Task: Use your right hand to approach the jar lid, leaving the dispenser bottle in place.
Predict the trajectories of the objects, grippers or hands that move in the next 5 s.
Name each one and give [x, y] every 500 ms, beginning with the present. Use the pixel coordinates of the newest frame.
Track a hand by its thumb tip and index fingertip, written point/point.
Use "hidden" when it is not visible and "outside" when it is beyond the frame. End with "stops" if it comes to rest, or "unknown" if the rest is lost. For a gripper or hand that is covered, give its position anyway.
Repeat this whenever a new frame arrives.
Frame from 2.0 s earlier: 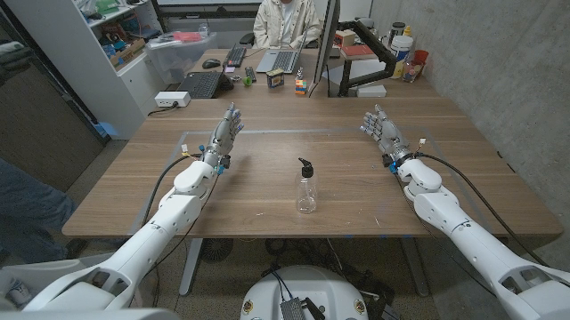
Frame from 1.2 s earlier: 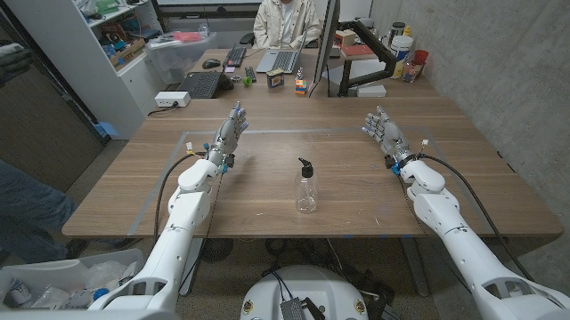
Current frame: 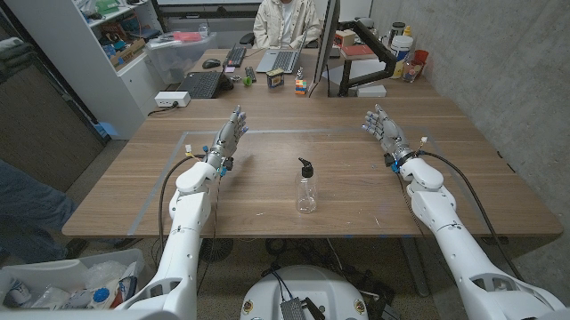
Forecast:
right robot hand: [377, 105]/[368, 113] [378, 104]/[370, 110] [379, 102]/[371, 108] [379, 102]/[372, 107] [379, 101]/[373, 106] [378, 102]/[375, 105] [377, 103]/[377, 104] [378, 103]/[379, 104] [378, 104]/[380, 102] [379, 104]/[382, 99] [380, 104]/[385, 96]

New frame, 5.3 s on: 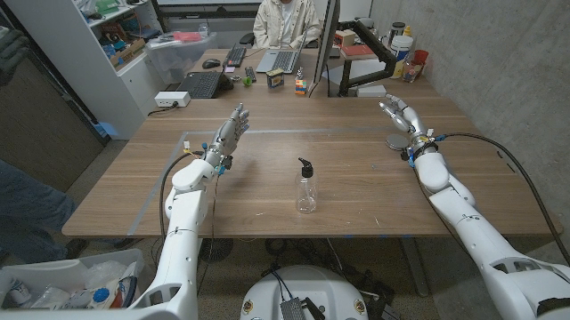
right robot hand: [380, 104]/[387, 95] [378, 105]/[385, 95] [375, 107]/[384, 94] [373, 108]/[382, 95] [370, 111]/[381, 96] [371, 114]/[382, 97] [372, 116]/[382, 100] [372, 118]/[382, 102] [373, 121]/[382, 105] [374, 123]/[384, 107] [377, 126]/[385, 111]

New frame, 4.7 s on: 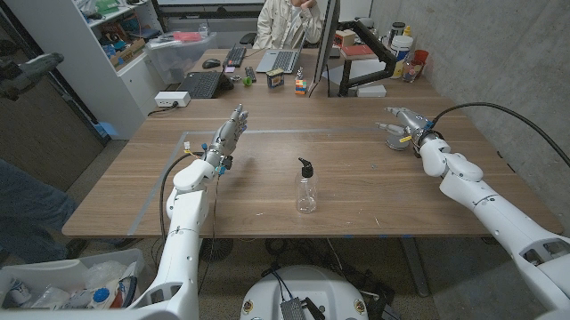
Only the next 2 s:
right robot hand: [375, 124]/[385, 108] [379, 127]/[386, 112] [379, 132]/[387, 116] [380, 134]/[388, 119] [379, 137]/[386, 122]

